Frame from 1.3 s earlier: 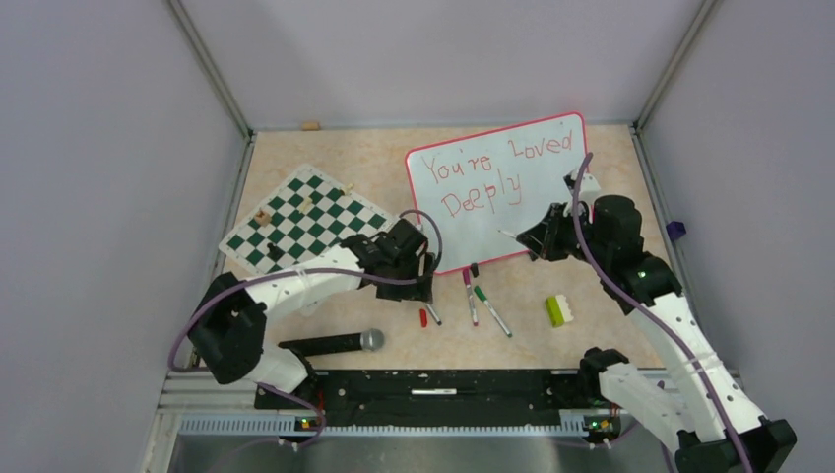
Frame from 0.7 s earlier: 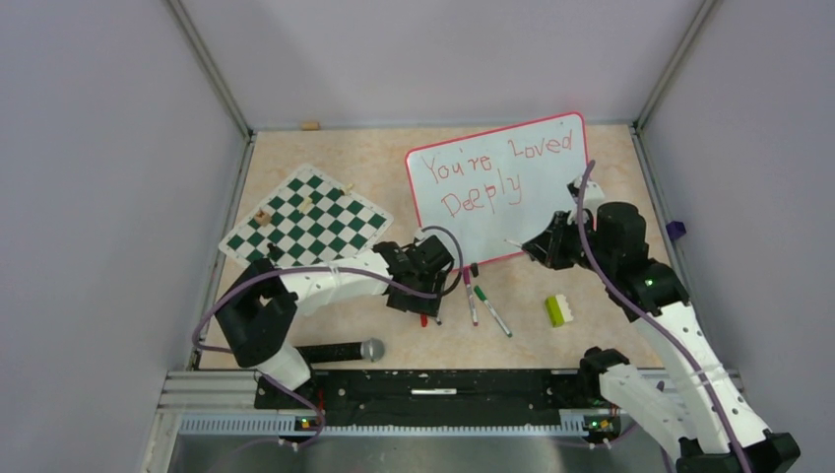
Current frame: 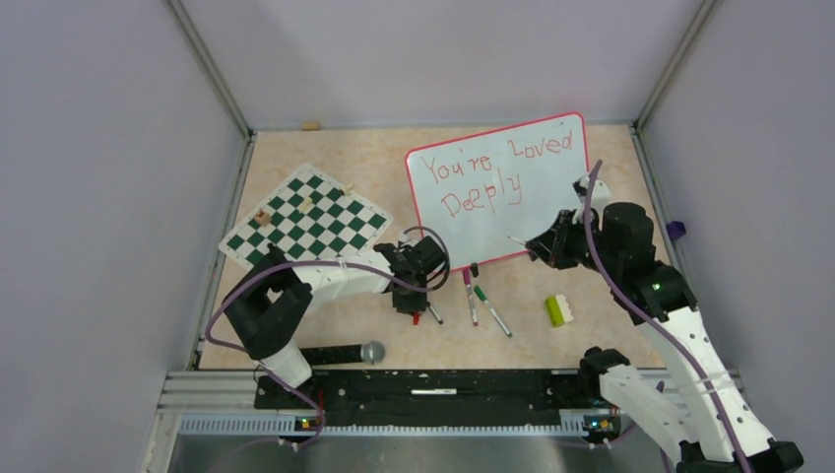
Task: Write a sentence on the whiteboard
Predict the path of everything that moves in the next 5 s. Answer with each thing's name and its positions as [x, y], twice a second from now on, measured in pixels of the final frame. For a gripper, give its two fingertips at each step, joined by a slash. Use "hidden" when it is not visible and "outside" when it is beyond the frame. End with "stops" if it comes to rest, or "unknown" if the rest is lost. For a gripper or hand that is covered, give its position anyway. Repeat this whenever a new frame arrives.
red whiteboard marker: [532, 246] [513, 255] [476, 261] [448, 255] [447, 255] [443, 254] [431, 252] [426, 257] [426, 273] [417, 298] [408, 305]
red marker cap: [416, 316] [405, 289] [411, 257] [419, 242] [419, 241] [416, 240] [408, 236] [405, 242] [406, 260] [399, 281] [394, 287]
robot's left gripper: [414, 313]/[419, 313] [402, 292]/[402, 292] [410, 239]/[410, 239] [417, 236]/[417, 236] [418, 236]/[418, 236] [416, 236]/[416, 236] [406, 234]/[406, 234] [404, 236]/[404, 236] [399, 252]/[399, 252] [398, 284]/[398, 284] [376, 277]/[397, 265]
robot's right gripper: [529, 243]/[531, 242] [515, 250]/[517, 249] [451, 270]/[453, 269] [446, 255]/[448, 254] [446, 253]/[448, 252] [441, 253]/[443, 251] [419, 246]/[422, 245] [412, 244]/[414, 242] [407, 267]/[421, 256] [422, 281]/[448, 264] [492, 245]/[523, 241]

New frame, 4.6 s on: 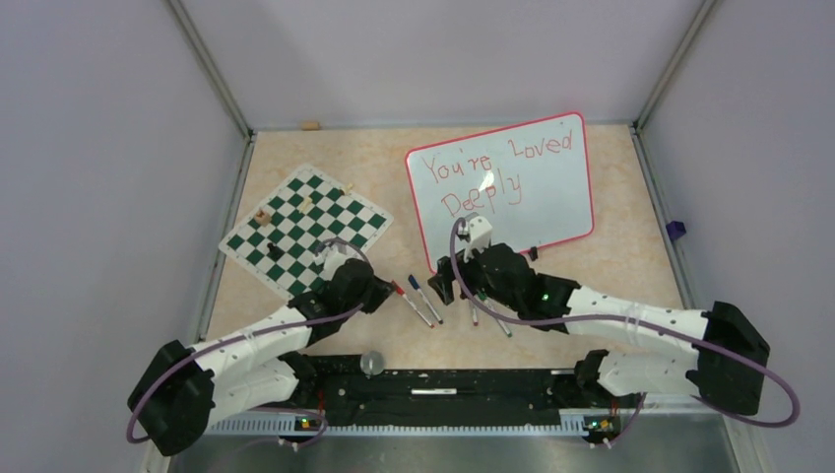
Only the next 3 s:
robot's left gripper: [393, 286]/[393, 286] [372, 277]/[396, 266] [346, 255]/[380, 245] [288, 242]/[323, 228] [280, 236]/[312, 226] [280, 230]/[314, 222] [283, 229]/[317, 222]
robot's right gripper: [430, 279]/[456, 262] [511, 239]/[544, 239] [546, 245]/[588, 250] [570, 238]/[610, 248] [569, 231]/[606, 239] stops

